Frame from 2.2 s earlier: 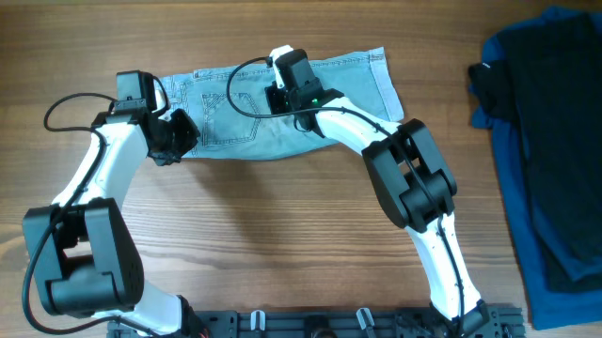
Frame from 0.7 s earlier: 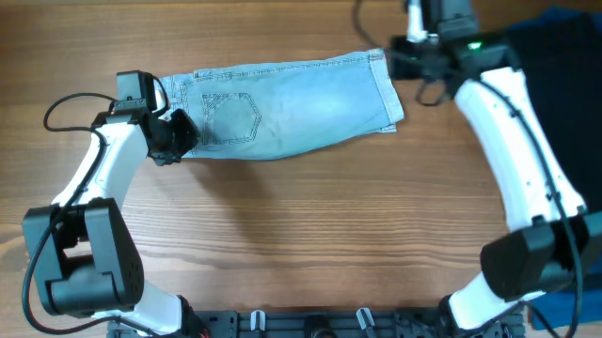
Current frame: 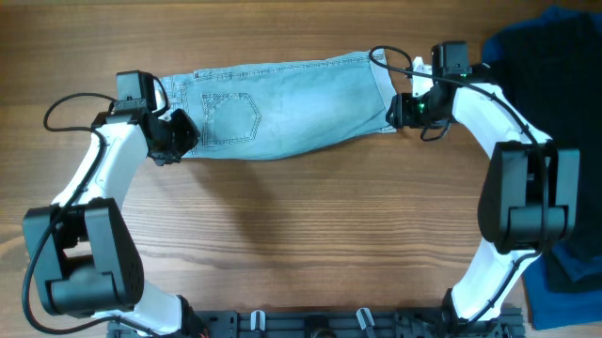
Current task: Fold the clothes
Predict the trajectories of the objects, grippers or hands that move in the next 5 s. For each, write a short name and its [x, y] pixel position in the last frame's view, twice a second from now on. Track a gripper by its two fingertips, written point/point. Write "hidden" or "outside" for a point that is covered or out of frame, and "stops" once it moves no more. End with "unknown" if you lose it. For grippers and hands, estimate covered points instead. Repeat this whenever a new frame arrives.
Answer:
light blue denim shorts: [280, 108] [280, 108] [280, 108] [282, 109] [286, 111] [291, 112] [293, 116] [293, 123] [294, 126] [294, 129] [304, 138]
robot's left gripper: [195, 142]/[197, 140] [195, 142]/[197, 140] [195, 142]/[197, 140] [195, 142]/[197, 140] [195, 142]/[197, 140] [205, 127]/[205, 127] [262, 103]/[263, 103] [301, 125]/[302, 125] [306, 130]/[306, 130] [308, 123]/[308, 123] [306, 123]/[307, 122]
robot's right gripper: [388, 117]/[410, 117] [378, 120]/[400, 122] [380, 116]/[400, 122] [381, 116]/[396, 123] [382, 119]/[383, 119] [392, 122]/[393, 122] [422, 109]/[422, 109] [408, 111]/[409, 111] [398, 107]/[399, 107] [409, 132]/[409, 132] [411, 178]/[412, 179]

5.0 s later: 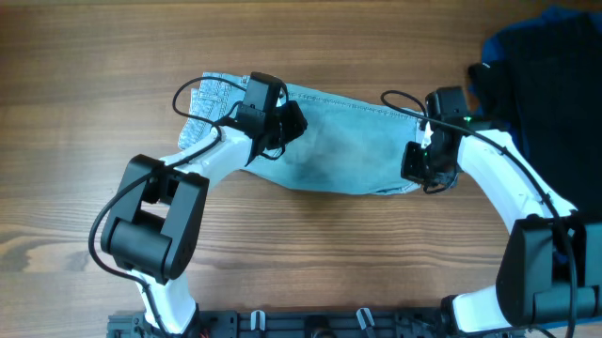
light blue denim shorts: [304, 138] [305, 139] [306, 139] [305, 139] [305, 139] [305, 136] [306, 129] [306, 126] [307, 124] [308, 121] [298, 121]
robot's left gripper: [306, 123]/[307, 122] [306, 123]/[306, 122] [304, 123]/[305, 122] [304, 124]/[305, 123] [305, 121]/[305, 121] [308, 115]/[308, 115] [309, 109]/[309, 109] [311, 132]/[311, 132] [312, 140]/[312, 140] [316, 131]/[316, 131] [249, 109]/[249, 109]
robot's right gripper: [411, 178]/[412, 179] [406, 181]/[431, 191] [413, 154]/[438, 166] [406, 166]/[427, 178] [409, 173]/[410, 174] [411, 160]/[413, 161] [417, 133]/[418, 133] [417, 128]/[418, 128] [416, 117]/[417, 117] [417, 109]/[418, 109] [386, 94]/[387, 94]

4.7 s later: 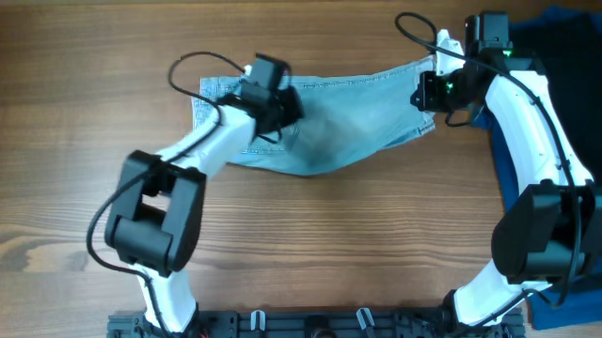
light blue denim shorts: [309, 120] [291, 121] [274, 122] [261, 124] [256, 125] stops
robot's left gripper: [297, 110]/[297, 110] [217, 97]/[217, 97] [176, 114]/[177, 114] [167, 123]/[169, 121] [164, 125]/[167, 122] [163, 127]/[168, 124] [181, 120]/[181, 120] [230, 128]/[230, 128] [232, 142]/[232, 142] [228, 125]/[228, 125] [291, 126]/[291, 126]
robot's right gripper: [414, 99]/[415, 99] [361, 90]/[362, 90] [304, 82]/[305, 82] [256, 100]/[257, 100] [229, 114]/[230, 114] [214, 117]/[223, 115] [227, 118]/[256, 114] [298, 128]/[298, 128] [293, 178]/[293, 179] [296, 168]/[296, 168] [342, 107]/[342, 107]

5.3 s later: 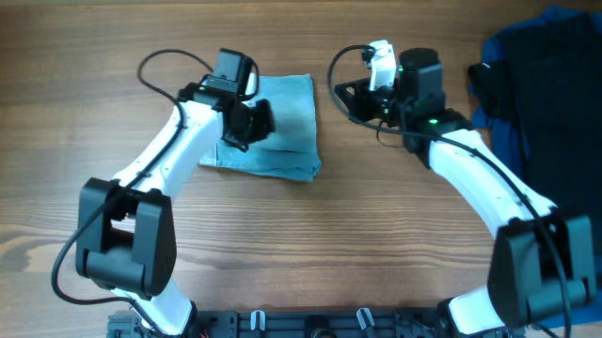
light blue denim shorts: [255, 125] [255, 125] [255, 125] [256, 125] [259, 126] [290, 125] [314, 126] [320, 129] [320, 130] [317, 130] [315, 130]
robot's left gripper: [270, 131]/[270, 131] [233, 127]/[233, 127] [214, 141]/[214, 141] [202, 142]/[202, 142] [206, 124]/[206, 124] [188, 126]/[188, 126] [225, 146]/[225, 146] [300, 182]/[317, 177] [320, 195]/[334, 190] [325, 193]/[327, 192] [295, 194]/[302, 192]
robot's right gripper: [337, 88]/[339, 88] [304, 90]/[304, 90] [290, 72]/[290, 72] [290, 86]/[290, 86] [305, 97]/[305, 97] [348, 104]/[348, 104] [376, 149]/[376, 150] [369, 147]/[369, 147] [369, 146]/[369, 146] [369, 145]/[369, 145] [363, 146]/[363, 146]

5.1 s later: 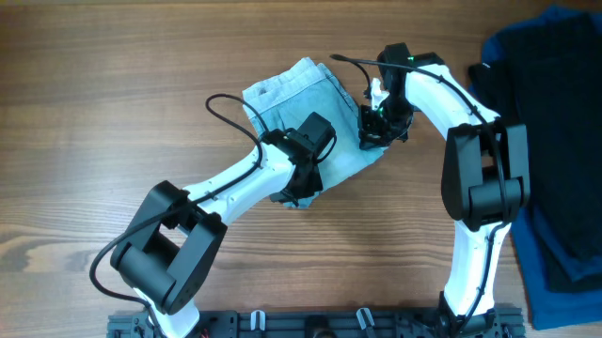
robot's left gripper: [295, 192]/[302, 190] [279, 200]/[300, 197] [285, 208]/[307, 205] [271, 206]/[277, 205] [265, 199]/[273, 199] [267, 197]/[275, 197] [234, 203]/[234, 203] [245, 138]/[245, 138] [265, 110]/[266, 110] [255, 92]/[255, 92] [253, 132]/[256, 131]
robot's right gripper: [363, 146]/[363, 146] [364, 140]/[364, 140] [357, 146]/[359, 145] [357, 148]/[359, 148] [359, 140]/[359, 140] [348, 164]/[348, 164] [349, 165]/[349, 165] [332, 99]/[332, 99] [319, 94]/[319, 94] [323, 87]/[324, 87] [424, 72]/[467, 89]

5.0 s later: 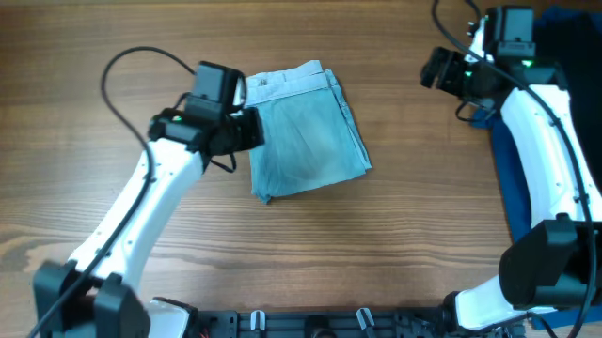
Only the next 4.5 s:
light blue denim shorts: [307, 132] [307, 132] [308, 134] [313, 145] [320, 156] [330, 169] [330, 169] [330, 168] [308, 124] [291, 87]
robot's left gripper: [253, 132]/[256, 131] [259, 155]/[260, 155] [266, 70]/[269, 70] [260, 68]/[260, 68] [253, 147]/[256, 147] [241, 158]/[257, 153] [252, 127]/[287, 133] [269, 143]/[300, 151] [285, 142]/[287, 143] [190, 64]/[192, 63]

